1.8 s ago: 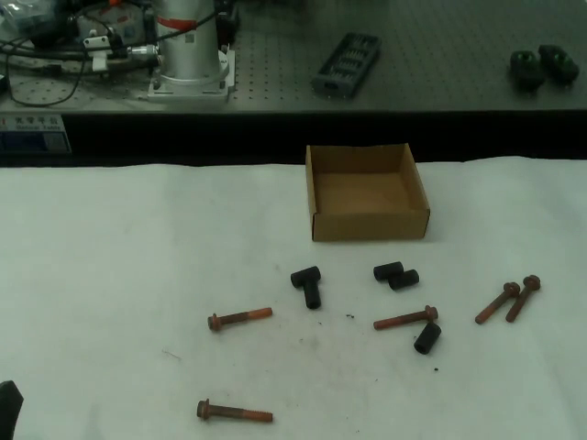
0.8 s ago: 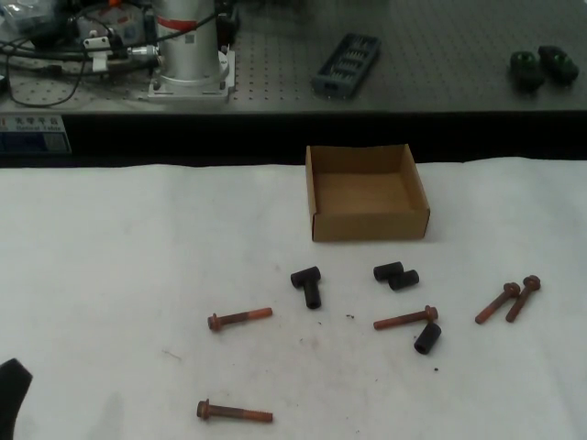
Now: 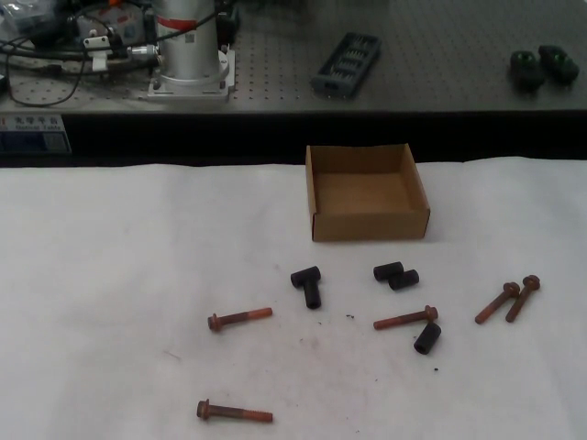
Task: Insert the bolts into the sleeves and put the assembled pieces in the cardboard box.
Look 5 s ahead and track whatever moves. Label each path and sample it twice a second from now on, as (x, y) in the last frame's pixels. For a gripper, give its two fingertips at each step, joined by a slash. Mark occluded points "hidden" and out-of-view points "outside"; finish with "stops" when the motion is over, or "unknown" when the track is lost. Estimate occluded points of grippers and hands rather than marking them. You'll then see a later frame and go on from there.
rusty bolt: (498, 302) (498, 302) (498, 302) (498, 302) (495, 300) (494, 300) (494, 300) (494, 300) (493, 299) (486, 296) (480, 292)
robot's left gripper: outside (0, 112)/(62, 122) (123, 229)/(167, 241) (162, 225)/(203, 243) (172, 260)/(210, 277) (175, 254)/(213, 271) stops
robot's right gripper: outside outside outside (572, 257)/outside (530, 257)/(556, 269) (518, 270)/(543, 281) (521, 275)/(543, 285) (520, 284)/(542, 293) (521, 285)/(544, 295) (514, 294)/(536, 303) (526, 299)/(531, 301)

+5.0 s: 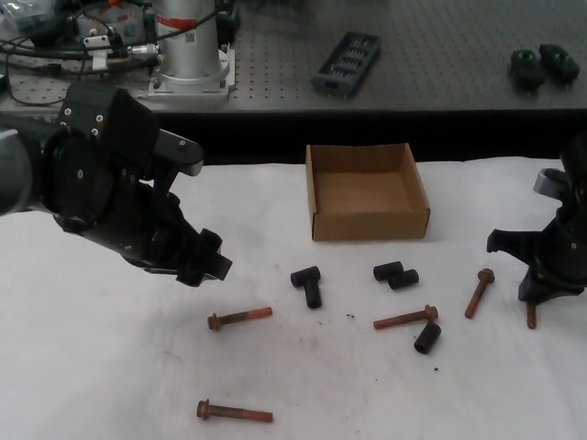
rusty bolt: (531, 304) (542, 280) hidden hidden hidden hidden hidden hidden hidden hidden hidden
robot's left gripper: (176, 255)/(214, 272) (174, 261)/(212, 278) (168, 244)/(208, 262) (192, 242)/(232, 265) (212, 228)/(237, 262) (250, 238)/(282, 262) (278, 232)/(315, 237) (289, 281)/(326, 283) (294, 291)/(331, 292) (305, 293)/(336, 294) (313, 295)/(337, 294)
robot's right gripper: (526, 299)/(531, 301) (538, 273)/(543, 275) outside outside outside outside outside outside outside outside outside

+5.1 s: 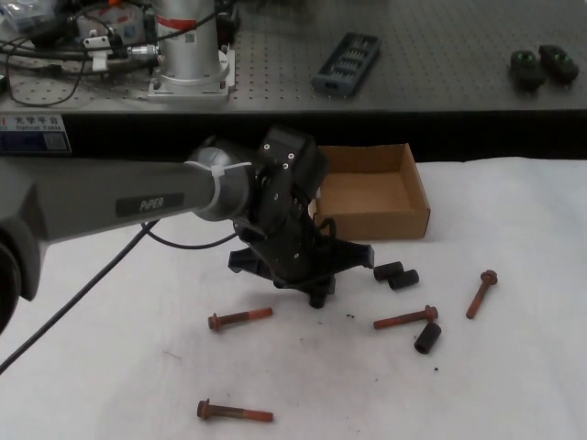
rusty bolt: hidden hidden hidden hidden hidden hidden hidden (553, 215) (384, 288) (297, 305) (293, 287)
black sleeve: (317, 294) (339, 303) (343, 304) hidden hidden hidden (244, 329) (243, 391) (246, 423) (253, 433) (251, 426)
robot's left gripper: (319, 294)/(333, 294) (333, 300)/(346, 299) (344, 309)/(357, 310) (376, 278)/(389, 283) (386, 195)/(401, 202) (336, 172)/(351, 184) (235, 279)/(246, 299) (230, 353)/(239, 375) (238, 397)/(244, 422) (243, 405)/(248, 432) (248, 405)/(252, 437)
robot's right gripper: outside outside outside outside outside outside outside outside (345, 290)/(344, 278) (283, 292)/(284, 280) (286, 263)/(287, 250)

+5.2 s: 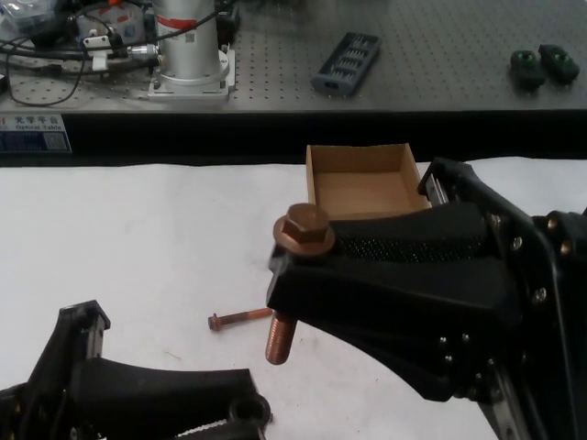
rusty bolt: (296, 278) (290, 294) (262, 315) (259, 315) (242, 330) (225, 345) (222, 363) (223, 380) (224, 398) (223, 394) (218, 351)
black sleeve: (249, 423) (240, 403) (236, 404) (235, 415) (229, 407) (222, 399) (222, 402) (224, 407) (225, 412) (225, 403) (220, 357)
robot's left gripper: (243, 393)/(248, 426) (235, 371)/(240, 403) (234, 373)/(238, 405) (233, 383)/(235, 417) (231, 384)/(233, 418) (223, 374)/(224, 408) (222, 373)/(223, 408) (226, 386)/(225, 423) (227, 394)/(226, 432) (224, 368)/(226, 400) (224, 365)/(226, 397)
robot's right gripper: (289, 259)/(289, 245) (283, 276)/(283, 262) (252, 299)/(252, 283) (251, 300)/(251, 285) (250, 301)/(250, 286) (211, 341)/(212, 326) (210, 342)/(210, 328) (208, 377)/(209, 315) (207, 392)/(209, 302) (210, 423)/(207, 298) (347, 249)/(331, 129)

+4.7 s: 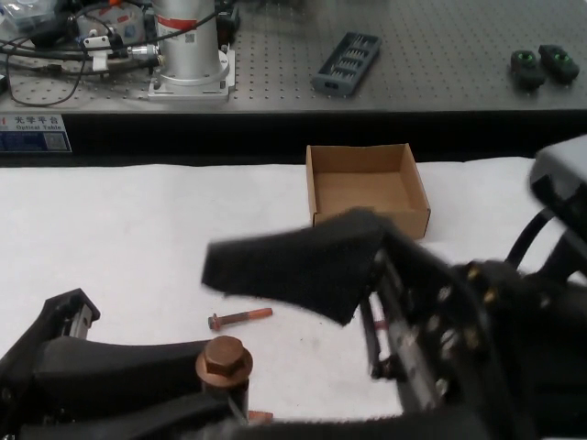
rusty bolt: (223, 392) (215, 324) (283, 218) (340, 131) (351, 115) (351, 123) (347, 149) (345, 174) (353, 189) (361, 204) (362, 205)
black sleeve: (225, 401) (216, 327) (284, 219) (340, 130) (351, 113) (350, 121) (346, 149) (345, 174) (353, 190) (361, 205) (361, 206)
robot's left gripper: (224, 367)/(226, 400) (213, 325)/(219, 349) (259, 175)/(276, 183) (328, 114)/(345, 116) (356, 92)/(370, 92) (346, 114)/(358, 113) (331, 159)/(343, 158) (342, 164)/(353, 163) (338, 171)/(361, 170) (335, 172)/(359, 173) (318, 148)/(345, 152)
robot's right gripper: (229, 399)/(224, 265) (478, 222)/(425, 87) outside outside outside outside outside outside outside outside outside

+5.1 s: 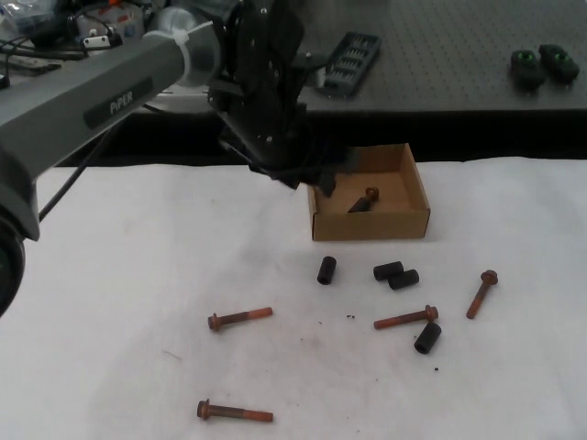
robot's left gripper: (309, 174)/(335, 178) (262, 235)/(288, 245) (225, 338)/(251, 349) (230, 296)/(247, 317) (234, 266)/(243, 292) (235, 297)/(240, 324) (234, 302)/(238, 323) (235, 321)/(236, 327) (235, 321)/(237, 327) (241, 327)/(247, 330) (244, 334)/(252, 333)

